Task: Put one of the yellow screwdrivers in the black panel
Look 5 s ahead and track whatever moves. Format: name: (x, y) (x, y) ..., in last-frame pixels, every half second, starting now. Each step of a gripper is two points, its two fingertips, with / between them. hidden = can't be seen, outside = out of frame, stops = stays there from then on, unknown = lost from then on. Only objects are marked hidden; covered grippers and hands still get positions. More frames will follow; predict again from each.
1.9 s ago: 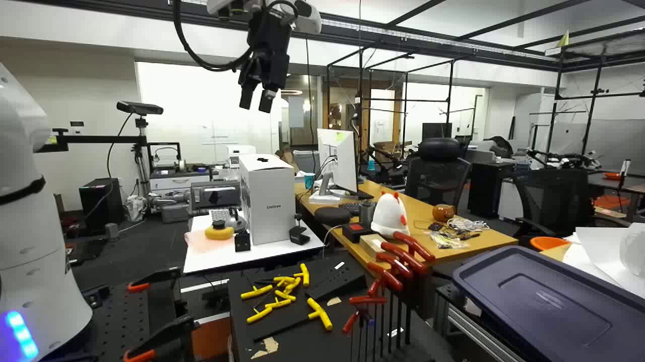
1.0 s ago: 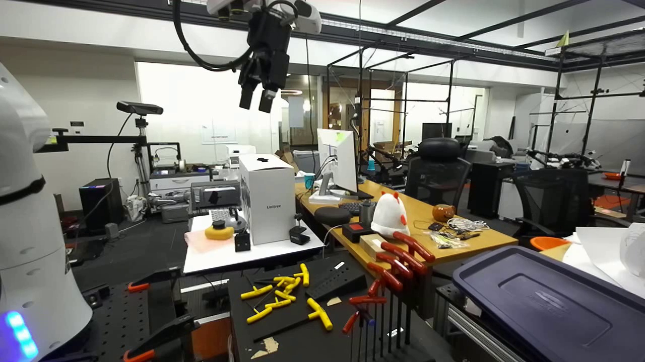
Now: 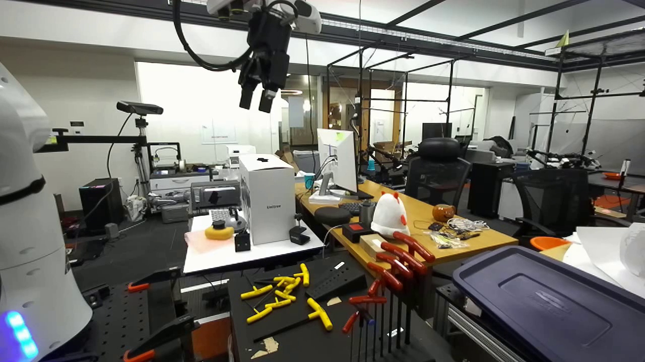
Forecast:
gripper: (266, 112)/(247, 109) (267, 115)/(248, 111) (291, 166)/(273, 155) (302, 213)/(288, 197) (312, 247)/(298, 230) (309, 276)/(295, 258) (309, 300)/(299, 280) (306, 318)/(298, 298) (308, 330)/(299, 310) (315, 324)/(306, 305) (327, 309)/(321, 297)

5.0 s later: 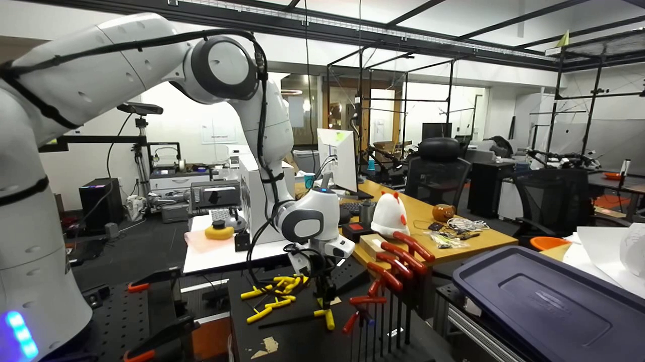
gripper: (327, 309)/(321, 297) (340, 301)/(333, 289) (326, 314)/(318, 296) (311, 312)/(304, 293) (313, 317)/(305, 297) (311, 321)/(301, 301) (313, 318)/(303, 299) (314, 321)/(303, 301) (315, 324)/(305, 304) (323, 323)/(314, 303) (333, 324)/(324, 304)

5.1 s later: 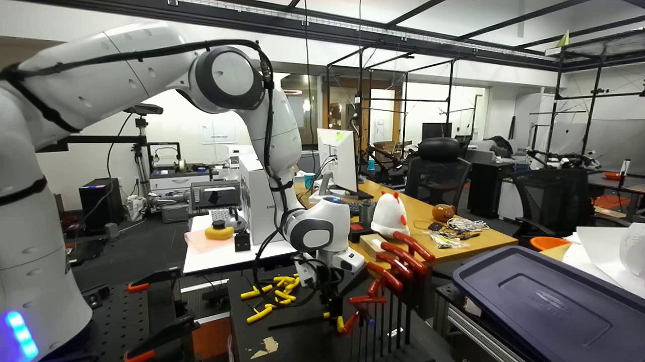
large yellow T-handle screwdriver: (321, 317) (321, 317) (321, 317) (321, 317) (321, 317) (321, 316) (322, 314) (327, 303) (329, 286) (328, 267) (327, 258)
gripper: (334, 324)/(326, 304) (336, 320)/(328, 302) (336, 319)/(327, 301) (331, 322)/(323, 303) (328, 322)/(322, 306) (324, 320)/(322, 314) (324, 318)/(323, 315) (333, 307)/(332, 304) (332, 291)/(331, 289) (330, 266)/(328, 264) (329, 259)/(326, 258)

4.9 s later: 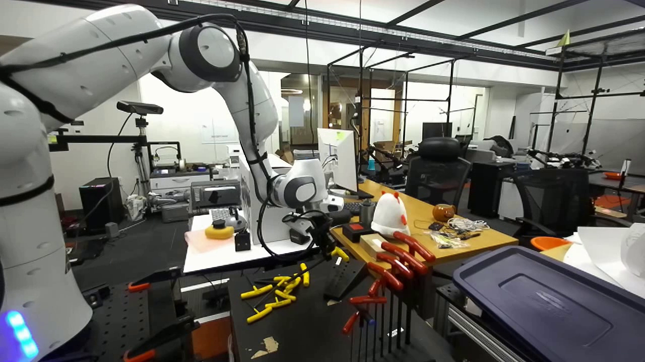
large yellow T-handle screwdriver: (328, 259) (327, 253) (332, 244) (346, 248) (348, 261) (348, 262) (353, 264) stops
gripper: (330, 259)/(327, 258) (328, 252)/(325, 252) (332, 241)/(330, 240) (346, 247)/(343, 247) (347, 263)/(344, 262) (349, 261)/(347, 260) (355, 263)/(352, 262) (361, 267)/(358, 266) (363, 268)/(361, 267) (352, 265)/(349, 265) (353, 267)/(351, 266)

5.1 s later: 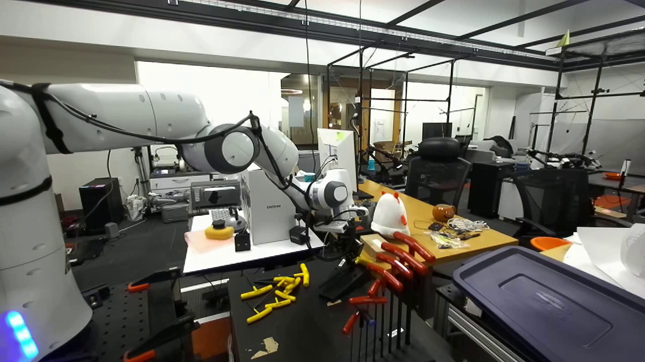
large yellow T-handle screwdriver: (353, 267) (354, 270) (359, 282) (354, 285) (348, 288) (344, 291) (343, 289) (342, 287) stops
black panel tool holder: (343, 282) (343, 285) (344, 299) (339, 302) (335, 306) (331, 310) (330, 307) stops
gripper: (354, 267)/(351, 266) (354, 269)/(351, 268) (357, 282)/(354, 281) (343, 287)/(340, 286) (344, 277)/(341, 275) (340, 290)/(337, 288) (333, 295)/(330, 293) (337, 290)/(334, 289) (341, 286)/(337, 284) (348, 283)/(333, 276) (348, 274)/(333, 262)

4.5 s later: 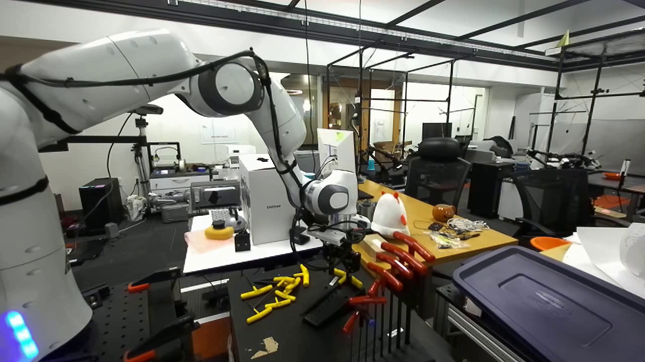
gripper: (349, 282)/(333, 275) (348, 274)/(333, 261) (342, 273)/(337, 257) (348, 275)/(351, 258) (344, 281)/(357, 266) (336, 279)/(352, 266) (338, 281)/(356, 268) (339, 282)/(356, 269) (334, 289)/(351, 275) (340, 284)/(356, 269) (348, 279)/(363, 263)

